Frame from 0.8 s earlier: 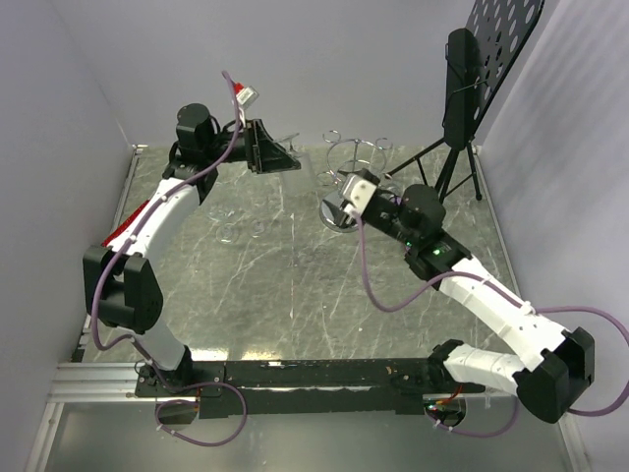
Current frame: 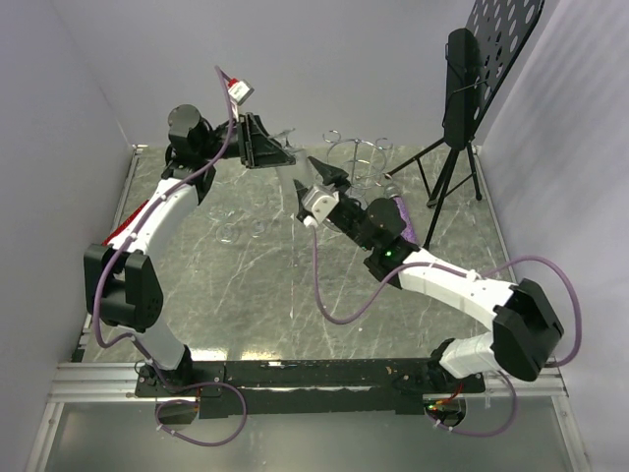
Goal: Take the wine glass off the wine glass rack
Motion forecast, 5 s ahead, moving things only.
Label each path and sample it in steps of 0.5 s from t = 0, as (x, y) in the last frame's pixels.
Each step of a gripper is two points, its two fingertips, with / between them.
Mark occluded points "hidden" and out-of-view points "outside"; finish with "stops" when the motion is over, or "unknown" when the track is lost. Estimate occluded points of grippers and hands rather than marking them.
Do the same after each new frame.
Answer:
clear wine glass: (293, 163) (290, 156) (291, 149) (302, 138) (305, 170) (290, 198) (285, 220) (284, 237) (285, 242) (286, 245) (286, 249)
robot's left gripper: (296, 158)/(295, 160) (294, 154)/(292, 151) (288, 146)/(289, 144) (276, 144)/(278, 142) (203, 99)/(219, 103) (161, 123)/(180, 125) (159, 133)/(184, 141) (159, 137)/(185, 145) (160, 140)/(186, 147) stops
robot's right gripper: (294, 177)/(309, 156) (301, 152)/(305, 148) (303, 141)/(305, 137) (317, 131)/(320, 127) (319, 159)/(321, 155) (289, 190)/(291, 187) (288, 225)/(289, 222) (287, 231)/(288, 228) (287, 231)/(288, 229) (290, 236)/(291, 233) (292, 243)/(292, 240)

